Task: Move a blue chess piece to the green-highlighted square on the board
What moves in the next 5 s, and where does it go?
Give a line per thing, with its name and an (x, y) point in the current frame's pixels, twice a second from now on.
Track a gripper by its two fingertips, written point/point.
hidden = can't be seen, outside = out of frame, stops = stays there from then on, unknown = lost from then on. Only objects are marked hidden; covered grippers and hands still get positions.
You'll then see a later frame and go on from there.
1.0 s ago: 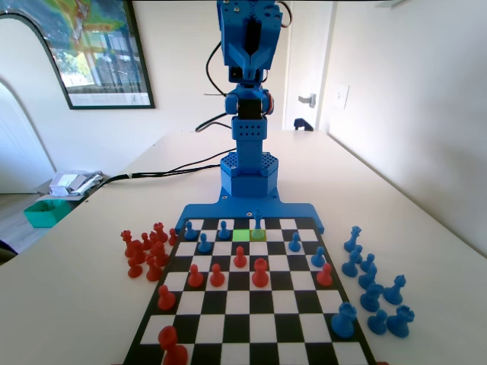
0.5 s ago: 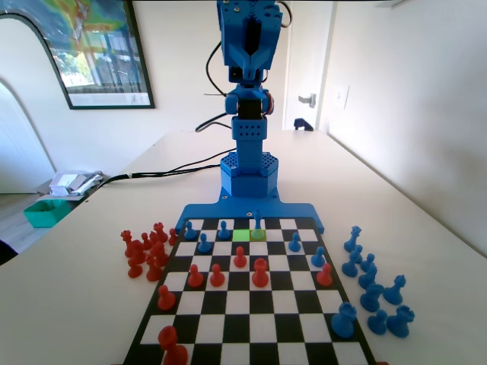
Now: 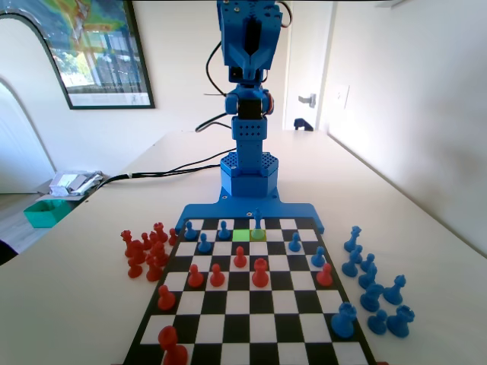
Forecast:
gripper: (242, 97)/(242, 97) (243, 97)/(244, 97) (249, 92)/(249, 92) (241, 110)/(241, 110) (237, 156)/(237, 156) (249, 196)/(255, 192) (255, 217)/(262, 212) (254, 230)/(261, 224) (254, 235)/(261, 230) (253, 237)/(259, 232) (253, 238)/(258, 235)

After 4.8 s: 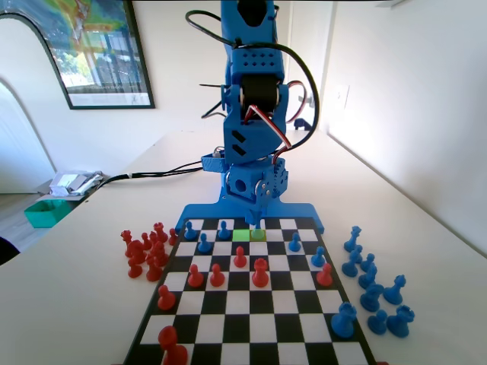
blue chess king: (258, 227) (258, 227) (254, 225) (247, 222) (243, 222) (241, 224) stops
gripper: (253, 237)/(259, 232) (254, 238)/(258, 234) (254, 235)/(256, 233) (249, 230)/(252, 228) (234, 232)/(236, 230) (237, 236)/(239, 234) (237, 241)/(244, 236) (235, 221)/(241, 217) (236, 187)/(236, 187) (241, 124)/(241, 124) (246, 118)/(246, 118)

